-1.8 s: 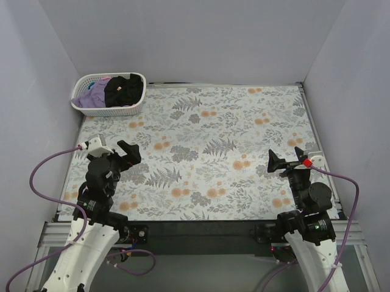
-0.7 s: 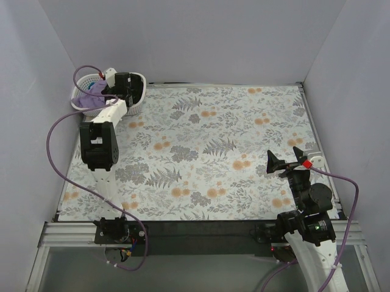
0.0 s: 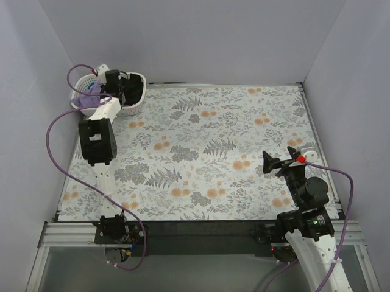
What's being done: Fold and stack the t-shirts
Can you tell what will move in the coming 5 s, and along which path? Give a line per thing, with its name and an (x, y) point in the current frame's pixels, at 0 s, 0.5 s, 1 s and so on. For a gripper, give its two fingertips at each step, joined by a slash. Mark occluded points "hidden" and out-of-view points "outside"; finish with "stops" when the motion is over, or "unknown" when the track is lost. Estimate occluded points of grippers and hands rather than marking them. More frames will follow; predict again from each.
black t-shirt: (125, 90) (136, 75) (180, 83) (223, 119) (223, 155) (223, 155) (224, 154) (225, 153) (226, 154) (216, 153) (204, 152)
robot's left gripper: (117, 91)/(119, 90) (119, 53)/(121, 51) (200, 42)/(202, 43) (162, 102)/(175, 100) (141, 149)/(155, 145) (147, 153)/(161, 149) (168, 164)/(181, 162) (188, 172)/(200, 165) (214, 172)/(226, 166) (202, 171)/(203, 170) (147, 120)/(149, 120)
robot's right gripper: (264, 150)/(287, 146) (264, 151)/(286, 146) (265, 151)/(287, 146) (258, 151)/(280, 146) (242, 159)/(259, 157) (239, 163)/(246, 163) (238, 163)/(238, 163) (254, 127)/(254, 127) (252, 135)/(252, 135) (258, 134)/(258, 134) (279, 118)/(279, 118)

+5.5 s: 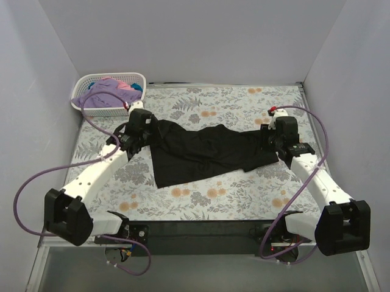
black t-shirt: (203, 151) (203, 151) (203, 150) (201, 150) (199, 151) (199, 151) (199, 151) (198, 151) (195, 150) stops
robot's left gripper: (148, 139)/(160, 135) (158, 180)/(165, 178) (152, 166)/(155, 165) (147, 176)/(151, 174) (143, 166)/(150, 164) (143, 164)/(150, 161) stops
robot's right gripper: (257, 143)/(265, 143) (248, 157)/(255, 157) (263, 156)/(272, 158) (264, 167)/(274, 173) (262, 169)/(262, 169) (264, 147)/(270, 150) (266, 163)/(273, 167) (265, 164)/(265, 164) (242, 132)/(243, 133) (248, 133)/(255, 134) (245, 136)/(252, 138)

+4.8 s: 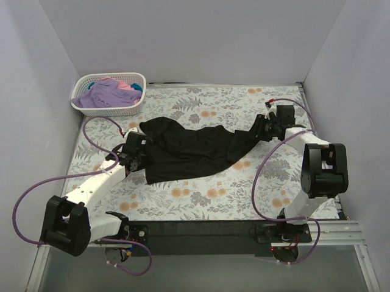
black t-shirt: (194, 150) (194, 150) (194, 150) (197, 151) (199, 152) (200, 153) (200, 153) (200, 153) (204, 138) (215, 116) (224, 139)
robot's left gripper: (144, 164)/(152, 161) (144, 166)/(153, 162) (144, 166)/(153, 163) (145, 166)/(153, 163) (144, 176)/(154, 171) (142, 184)/(151, 177) (144, 185)/(152, 179) (146, 183)/(150, 181) (147, 163)/(148, 162) (135, 91)/(137, 91) (98, 84)/(100, 83)
robot's right gripper: (246, 135)/(252, 137) (243, 137)/(249, 138) (241, 135)/(245, 135) (250, 141)/(250, 141) (266, 161)/(266, 161) (262, 166)/(262, 166) (260, 170)/(260, 170) (259, 171)/(259, 171) (264, 159)/(264, 159) (296, 92)/(296, 92) (372, 86)/(372, 86)

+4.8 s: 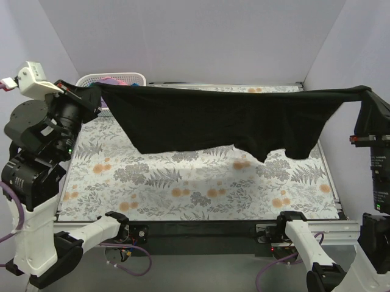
black t-shirt: (227, 120) (222, 160) (211, 162) (204, 163) (204, 165) (204, 168) stops
robot's left gripper: (99, 86)/(100, 85) (139, 98)/(140, 98) (147, 130)/(148, 129) (145, 126)/(146, 125) (143, 117)/(144, 117) (144, 133)/(145, 132) (144, 134)/(145, 133) (143, 136)/(144, 136) (142, 144)/(144, 143) (137, 128)/(143, 124) (144, 135)/(145, 135)
robot's right gripper: (368, 87)/(368, 87) (313, 65)/(313, 65) (263, 104)/(263, 104) (261, 109)/(261, 109) (265, 120)/(265, 120) (265, 140)/(265, 140) (265, 152)/(265, 152) (267, 146)/(267, 146) (260, 159)/(267, 161) (263, 137)/(267, 138) (261, 131)/(265, 132)

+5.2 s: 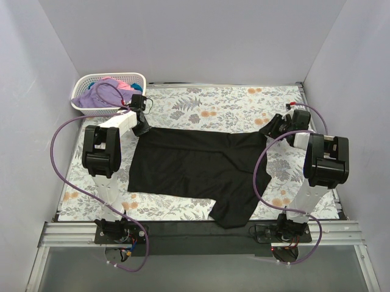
robot's left gripper: (143, 135)/(144, 135) (141, 136)/(142, 136) (140, 136)/(142, 135) (136, 131)/(142, 127) (138, 140)/(142, 136) (135, 143)/(143, 138) (128, 147)/(145, 139) stops
robot's right gripper: (260, 130)/(264, 132) (266, 131)/(266, 131) (265, 130)/(266, 130) (267, 122)/(272, 125) (248, 143)/(253, 145) (231, 152)/(237, 151) (226, 157)/(228, 155) (230, 156)/(232, 155) (231, 156)/(233, 155) (234, 155)/(234, 155) (227, 151)/(227, 151)

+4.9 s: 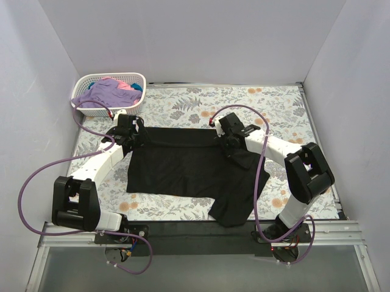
robot's right gripper: (227, 152)/(227, 152) (227, 153)/(230, 151) (221, 154)/(223, 153) (227, 152)/(229, 150) (228, 154)/(230, 153) (229, 153)/(229, 153) (230, 154)/(230, 154) (227, 155)/(227, 155) (220, 158)/(220, 158) (232, 153)/(235, 153) (251, 165)/(253, 166)

